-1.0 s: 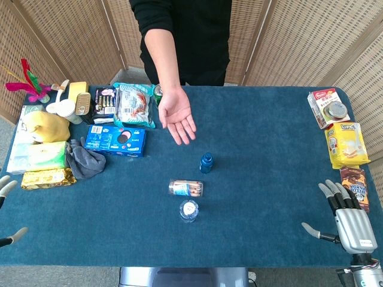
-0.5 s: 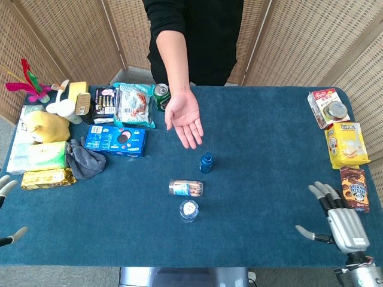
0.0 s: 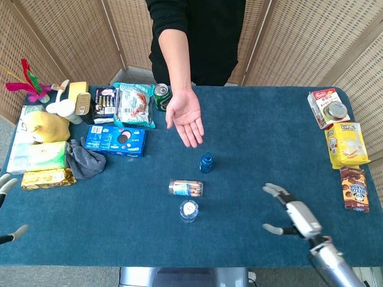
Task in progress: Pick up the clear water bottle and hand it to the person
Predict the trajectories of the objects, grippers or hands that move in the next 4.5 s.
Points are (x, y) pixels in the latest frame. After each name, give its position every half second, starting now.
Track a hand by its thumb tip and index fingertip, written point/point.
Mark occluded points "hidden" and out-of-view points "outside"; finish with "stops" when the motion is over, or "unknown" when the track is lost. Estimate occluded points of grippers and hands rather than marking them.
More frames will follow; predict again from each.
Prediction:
clear water bottle: (189, 211) (189, 211) (189, 211) (189, 211) (189, 211) (191, 211) (194, 213) (215, 177) (220, 129) (209, 112)
right robot hand: (263, 225)/(263, 188) (239, 230)/(234, 189) (218, 232)/(211, 190) (203, 229)/(195, 188) (193, 225)/(187, 188) (192, 223)/(190, 200) (198, 224)/(193, 203) (220, 190)/(216, 164) (215, 141)/(222, 116) (205, 125)/(212, 98)
person's hand: (168, 128)/(188, 147) (168, 126)/(189, 143) (168, 124)/(190, 140) (166, 122)/(187, 139) (165, 122)/(187, 138) (168, 124)/(190, 140) (170, 126)/(192, 142) (171, 126)/(193, 142) (178, 128)/(200, 143) (186, 128)/(200, 134)

